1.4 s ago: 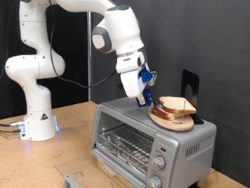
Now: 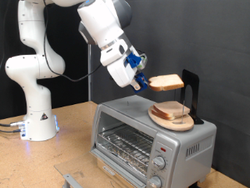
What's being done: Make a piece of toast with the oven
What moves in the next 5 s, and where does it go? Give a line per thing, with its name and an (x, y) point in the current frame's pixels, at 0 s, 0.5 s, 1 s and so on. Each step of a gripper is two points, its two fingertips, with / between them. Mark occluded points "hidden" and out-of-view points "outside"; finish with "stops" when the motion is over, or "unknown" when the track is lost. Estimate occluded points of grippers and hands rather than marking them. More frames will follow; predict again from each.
slice of white bread: (166, 83) (150, 87) (133, 91) (114, 95) (107, 98) (102, 117) (99, 138) (99, 147) (104, 144) (110, 141) (121, 141)
spatula with blue grip block: (143, 82) (128, 86) (112, 90) (93, 94) (87, 96) (81, 114) (78, 134) (78, 142) (83, 140) (90, 139) (101, 136)
gripper: (138, 87)/(140, 82) (133, 86)/(135, 81) (112, 96)/(116, 90) (86, 100)/(92, 93) (81, 101)/(86, 95) (73, 117)/(79, 111) (71, 141)/(77, 134) (72, 150)/(78, 142) (77, 146)/(79, 138) (87, 144)/(85, 137) (97, 142)/(94, 136)

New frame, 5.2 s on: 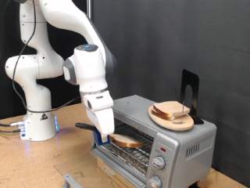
slice of white bread: (126, 141) (133, 139) (140, 137) (143, 137) stops
spatula with blue grip block: (105, 136) (105, 134) (104, 132) (97, 130) (91, 127) (85, 119) (83, 106) (91, 97) (108, 80) (124, 63) (127, 75)
gripper: (103, 140)/(99, 136) (109, 133)/(105, 129) (107, 133)/(104, 129) (94, 136)/(94, 130) (89, 133)/(90, 127) (80, 125)/(82, 119) (78, 113)/(80, 107) (87, 101)/(88, 96) (105, 80)/(105, 76) (121, 67)/(120, 64) (127, 77)/(126, 74)

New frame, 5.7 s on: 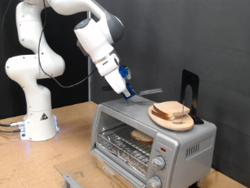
spatula with blue grip block: (131, 91) (129, 98) stops
gripper: (128, 95)/(128, 91) (131, 99)/(129, 92) (129, 87)/(128, 80) (120, 88)/(118, 80) (93, 88)/(95, 79) (83, 92)/(86, 81) (68, 98)/(77, 78) (45, 109)/(57, 87) (42, 112)/(53, 90) (43, 130)/(55, 108) (51, 154)/(64, 132)

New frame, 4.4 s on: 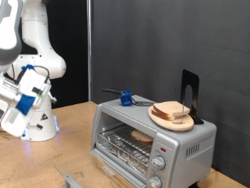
glass oven door with grey handle: (98, 178) (98, 178) (98, 178) (98, 178) (98, 178) (98, 174) (103, 160) (112, 152) (121, 143) (123, 142) (123, 142)
gripper: (42, 125)/(54, 103) (49, 150)/(62, 128) (51, 164)/(65, 143) (46, 172)/(61, 152) (62, 177)/(75, 157) (70, 165)/(80, 143) (75, 142)/(82, 119) (92, 124)/(97, 102) (97, 118)/(102, 96) (87, 116)/(93, 95) (75, 101)/(79, 78)

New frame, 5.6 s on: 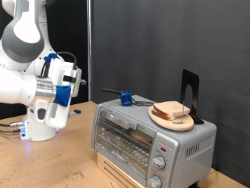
gripper: (79, 111)/(85, 86) (89, 113)/(93, 88) (103, 132)/(109, 104) (112, 135)/(116, 106) (124, 162)/(128, 133) (124, 185)/(130, 156) outside/(131, 171) outside/(136, 182) outside/(148, 178) outside/(155, 176) outside/(157, 175)

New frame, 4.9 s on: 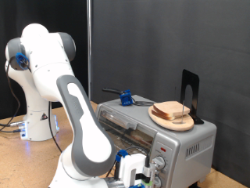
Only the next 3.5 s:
gripper: outside/(156, 176) outside/(160, 174) outside/(159, 181) (158, 186)/(158, 183) (158, 184)/(158, 180) (158, 183)/(157, 179) (157, 184)/(156, 178) outside/(146, 169)

